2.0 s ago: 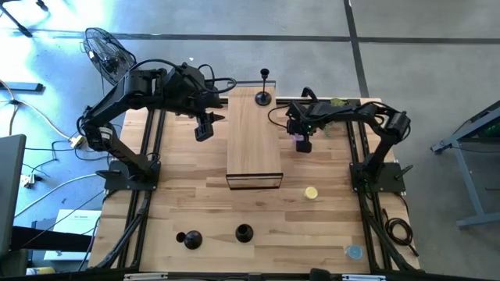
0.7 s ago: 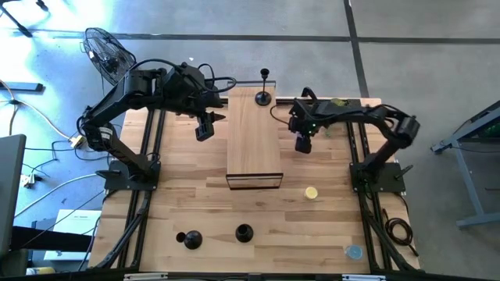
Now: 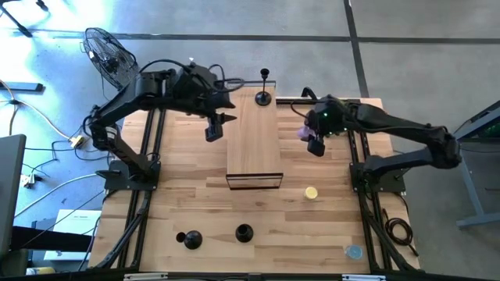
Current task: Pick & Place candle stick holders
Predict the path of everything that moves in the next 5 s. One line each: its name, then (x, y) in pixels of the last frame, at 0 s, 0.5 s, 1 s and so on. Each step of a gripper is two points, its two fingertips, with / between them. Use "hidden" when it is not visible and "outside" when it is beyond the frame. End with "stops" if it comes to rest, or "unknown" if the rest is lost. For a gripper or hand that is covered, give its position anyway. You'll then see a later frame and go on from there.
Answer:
purple candle in glass holder: (305, 133) (303, 127) (301, 131) (294, 140) (293, 139) (292, 138) (292, 138) (292, 138) (290, 139) (286, 142) (282, 144)
robot's left gripper: (234, 107)/(236, 117) (236, 122)/(236, 132) (240, 145)/(239, 155) (241, 160)/(237, 169) (264, 152)/(263, 162) (264, 147)/(263, 157) (265, 152)/(263, 162) (267, 156)/(264, 170) (267, 146)/(264, 169) (266, 140)/(266, 163) (248, 137)/(251, 159)
robot's right gripper: (300, 139)/(303, 128) (296, 135)/(298, 122) (295, 139)/(296, 125) (289, 149)/(289, 135) (289, 148)/(289, 135) (289, 146)/(289, 132) (288, 146)/(288, 132) (288, 146)/(288, 132) (288, 146)/(288, 132) (282, 148)/(281, 134) (276, 156)/(273, 141)

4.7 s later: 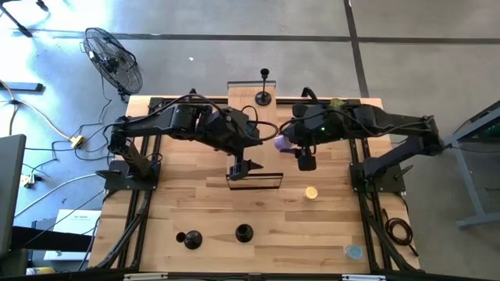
purple candle in glass holder: (284, 143) (281, 145) (278, 148) (274, 141) (265, 145) (266, 148) (269, 149) (271, 151) (268, 154) stops
robot's left gripper: (261, 144)/(262, 166) (245, 137)/(247, 159) (217, 110)/(225, 131) (235, 127)/(237, 150) (237, 129)/(239, 152) (245, 137)/(245, 156) (260, 142)/(259, 162) (268, 141)/(266, 162) (267, 145)/(265, 165) (268, 147)/(266, 166) (273, 146)/(271, 166)
robot's right gripper: (280, 150)/(278, 136) (276, 157)/(273, 141) (277, 155)/(275, 140) (274, 150)/(272, 134) (261, 151)/(259, 136) (265, 155)/(263, 141) (272, 158)/(269, 145) (272, 159)/(269, 146) (270, 161)/(267, 148) stops

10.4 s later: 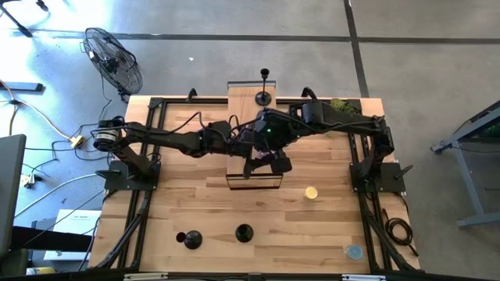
robot's left gripper: (277, 142)/(276, 160) (276, 142)/(276, 160) (272, 134)/(272, 153) (256, 127)/(254, 148) (246, 129)/(242, 147) (240, 135)/(231, 152) (219, 134)/(210, 151) (208, 136)/(199, 153) (210, 131)/(206, 147) (204, 129)/(207, 144) (204, 129)/(207, 144)
robot's right gripper: (262, 159)/(258, 144) (261, 151)/(259, 137) (272, 127)/(273, 111) (307, 144)/(309, 128) (309, 161)/(311, 147) (283, 163)/(286, 152) (288, 158)/(288, 158) (277, 167)/(277, 167) (272, 163)/(272, 163) (269, 161)/(269, 161) (255, 158)/(255, 158)

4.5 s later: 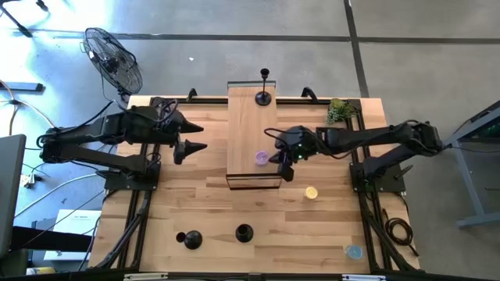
purple candle in glass holder: (262, 158) (255, 155) (248, 151) (242, 148) stops
robot's left gripper: (204, 129)/(207, 144) (204, 129)/(207, 144) (204, 132)/(207, 147) (203, 136)/(205, 151) (198, 161)/(192, 174) (191, 158)/(185, 171) (202, 161)/(194, 175) (203, 181)/(197, 202) (191, 202)/(189, 229) (191, 210)/(190, 236) (188, 213)/(185, 240)
robot's right gripper: (268, 161)/(268, 161) (253, 157)/(253, 157) (247, 146)/(247, 146) (271, 145)/(271, 145) (293, 155)/(293, 155) (291, 162)/(291, 162) (296, 185)/(296, 185) (309, 204)/(309, 204) (311, 208)/(311, 208) (309, 207)/(309, 207) (289, 205)/(289, 205)

